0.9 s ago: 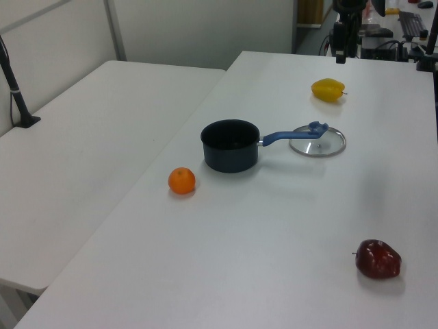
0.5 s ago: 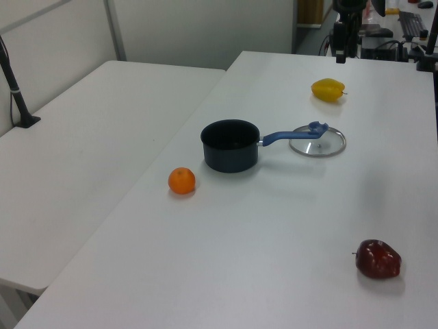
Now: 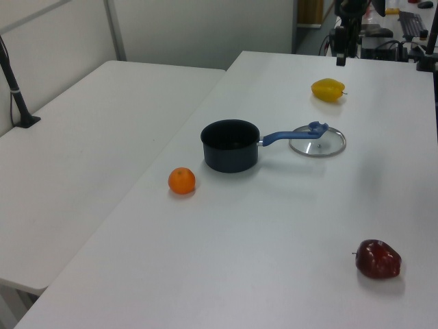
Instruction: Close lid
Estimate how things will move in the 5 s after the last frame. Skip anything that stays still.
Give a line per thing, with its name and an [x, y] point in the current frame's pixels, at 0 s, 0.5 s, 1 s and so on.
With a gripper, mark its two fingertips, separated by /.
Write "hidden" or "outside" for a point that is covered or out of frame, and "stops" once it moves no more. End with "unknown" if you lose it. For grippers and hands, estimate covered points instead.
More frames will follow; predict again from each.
glass lid with blue knob: [318, 139] [318, 139] [318, 139] [318, 138] [313, 131] [302, 99] [280, 74] [250, 100] [234, 119] [232, 125] [232, 127]
gripper: [351, 52]/[340, 65] [349, 93]/[340, 107] [332, 117]/[323, 132] [324, 124]/[317, 135] [319, 120]/[314, 129] [311, 85]/[303, 93] [286, 58]/[278, 66] [256, 83]/[251, 93] [239, 107]/[233, 117] [238, 113]/[233, 122] [238, 113]/[232, 123]

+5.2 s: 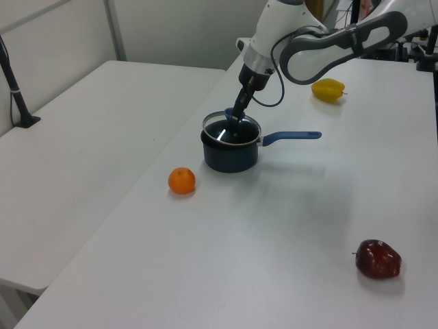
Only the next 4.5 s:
gripper: [238, 113]/[232, 123] [233, 116]/[228, 125] [232, 114]/[227, 124] [235, 111]/[230, 121] [236, 113]/[230, 123] [236, 115]/[230, 125] [237, 116]/[231, 128] [239, 104]/[230, 120] [300, 72]/[292, 88] [346, 45]/[339, 59]

